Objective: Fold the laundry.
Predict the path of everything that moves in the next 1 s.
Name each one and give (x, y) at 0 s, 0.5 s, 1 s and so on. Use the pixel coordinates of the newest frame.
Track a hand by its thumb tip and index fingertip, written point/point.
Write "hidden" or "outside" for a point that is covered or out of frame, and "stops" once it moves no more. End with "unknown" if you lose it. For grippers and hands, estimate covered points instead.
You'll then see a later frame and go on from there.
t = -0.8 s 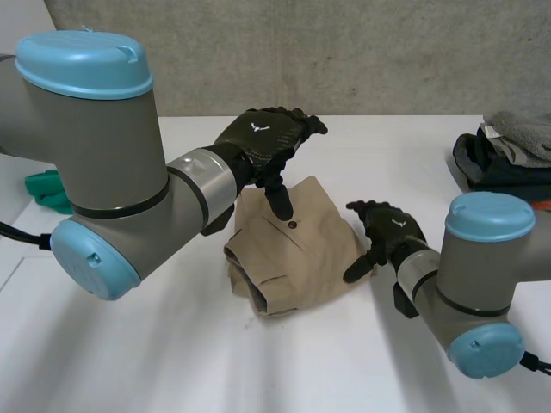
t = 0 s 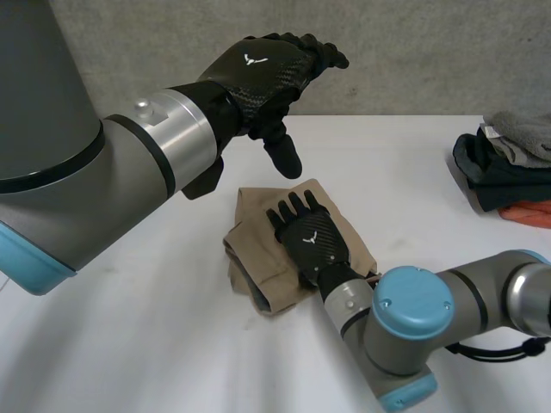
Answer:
tan folded shorts: (295, 246) (293, 219) (409, 22)
left black-gloved robot hand: (294, 175)/(346, 65) (281, 177)/(330, 70) (264, 68)/(323, 0)
right black-gloved robot hand: (286, 256)/(269, 212) (293, 215)/(286, 189) (424, 22)/(415, 0)

